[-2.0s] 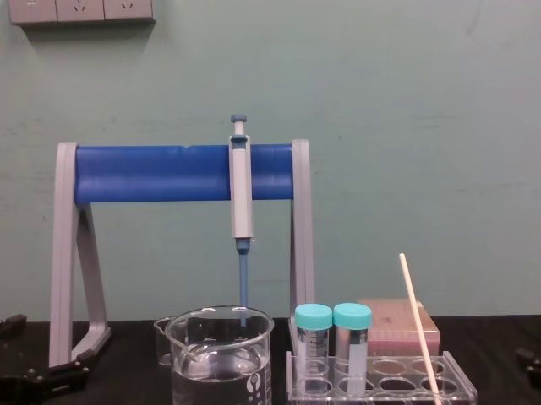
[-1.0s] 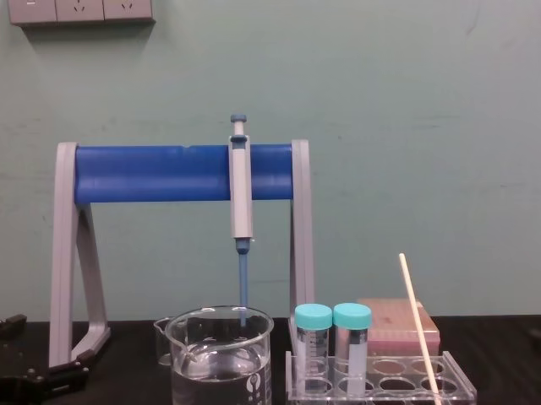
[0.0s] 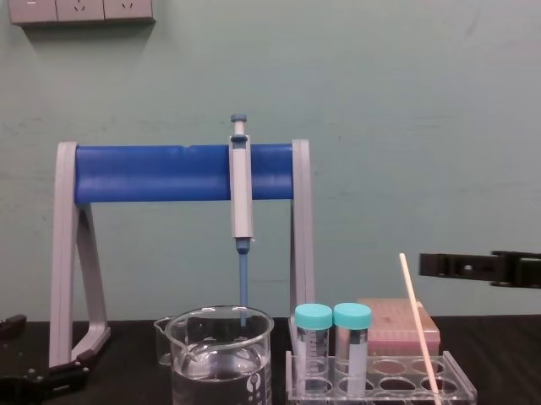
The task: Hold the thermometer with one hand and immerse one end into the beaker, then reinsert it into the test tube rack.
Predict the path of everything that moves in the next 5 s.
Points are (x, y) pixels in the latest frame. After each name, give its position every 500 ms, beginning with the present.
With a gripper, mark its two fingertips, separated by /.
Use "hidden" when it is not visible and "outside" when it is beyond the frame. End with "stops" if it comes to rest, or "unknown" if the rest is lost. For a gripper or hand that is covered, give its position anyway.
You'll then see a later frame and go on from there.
thin white thermometer rod: (429, 367) (429, 367) (429, 367) (429, 367) (429, 367) (429, 367) (429, 367) (430, 367) (431, 366) (433, 351) (438, 313)
right black gripper: (423, 265)/(475, 264) (387, 258)/(445, 254) (380, 263)/(439, 258) (382, 272)/(438, 266) (381, 278)/(437, 272) (379, 278)/(435, 272) (385, 278)/(431, 273) (394, 279)/(423, 275) (403, 281)/(416, 278) (410, 265)/(416, 262) (419, 224)/(426, 222)

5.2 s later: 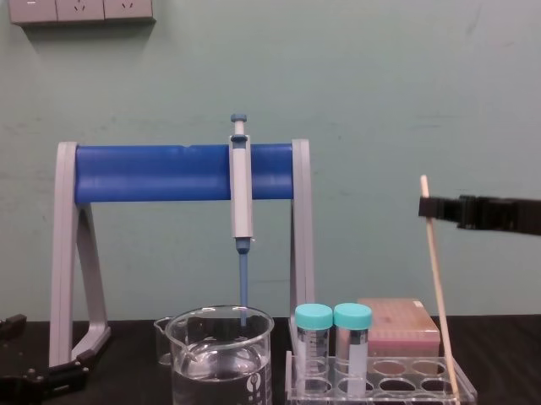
thin white thermometer rod: (440, 298) (383, 246) (325, 193) (268, 141) (250, 178) (231, 215) (213, 252) (214, 260) (214, 268) (215, 276) (214, 279)
right black gripper: (423, 208)/(429, 206) (370, 156)/(377, 154) (317, 104)/(324, 103) (265, 52)/(271, 51) (244, 91)/(250, 89) (223, 129)/(230, 127) (202, 168)/(209, 165) (203, 177)/(209, 173) (203, 185)/(209, 182) (203, 193)/(209, 190) (202, 197)/(208, 193)

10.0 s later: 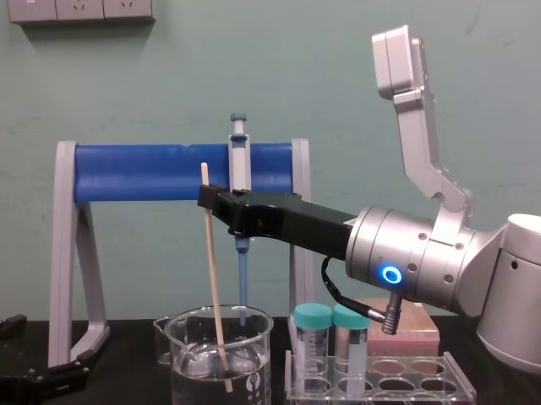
thin white thermometer rod: (215, 279) (215, 279) (225, 223) (258, 115) (369, 168) (456, 216) (450, 241) (441, 264) (430, 294) (424, 317) (425, 333)
right black gripper: (202, 197)/(209, 193) (202, 197)/(209, 193) (220, 139)/(227, 137) (261, 25)/(269, 25) (367, 77)/(374, 77) (452, 125)/(458, 124) (448, 154)/(455, 152) (438, 179)/(445, 177) (425, 210)/(432, 207) (416, 235)/(423, 231) (414, 251)/(422, 247)

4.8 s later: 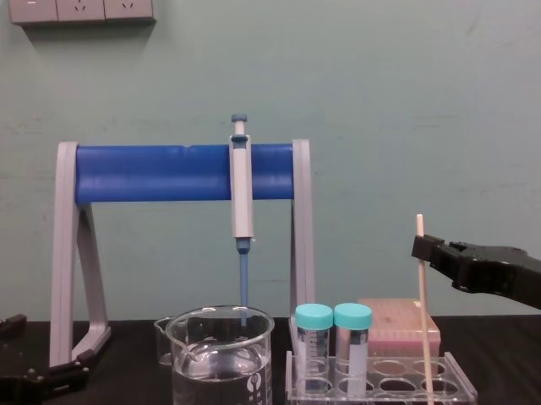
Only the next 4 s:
thin white thermometer rod: (425, 330) (423, 337) (424, 339) (429, 344) (431, 366) stops
right black gripper: (416, 248)/(423, 245) (412, 255)/(419, 251) (412, 257)/(419, 254) (398, 257)/(427, 252) (388, 258)/(433, 251) (393, 240)/(445, 235) (424, 179)/(489, 184) (446, 246)/(514, 251) (455, 268)/(526, 274)

